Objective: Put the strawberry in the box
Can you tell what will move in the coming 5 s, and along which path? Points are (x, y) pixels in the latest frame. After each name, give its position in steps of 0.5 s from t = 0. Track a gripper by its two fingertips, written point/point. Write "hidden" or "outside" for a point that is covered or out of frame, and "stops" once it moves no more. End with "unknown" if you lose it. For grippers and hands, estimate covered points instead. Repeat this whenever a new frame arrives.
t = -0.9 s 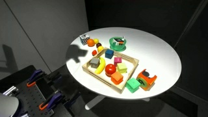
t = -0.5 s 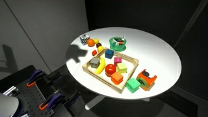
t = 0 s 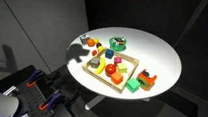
gripper: outside (64, 8)/(60, 6) (76, 16)/(70, 13) (83, 21)/(77, 18) (90, 26)/(81, 24) (90, 26)/(82, 23) (90, 31)/(82, 28) (91, 38)/(83, 35) (93, 45)/(86, 42) (95, 49)/(87, 46) (96, 50)/(89, 47)

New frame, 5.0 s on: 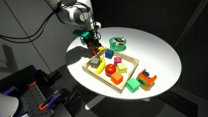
red strawberry: (94, 53) (94, 53) (94, 53) (95, 48) (97, 47) (101, 55) stops
gripper: (96, 50)/(89, 47) (97, 52)/(90, 50) (96, 53)/(92, 52) (97, 49)/(94, 48) (98, 46)/(95, 45) (104, 50)/(99, 47) (103, 45)/(95, 42) (97, 42)/(89, 39) (95, 37)/(85, 34) (92, 33)/(82, 31) (86, 32)/(76, 29)

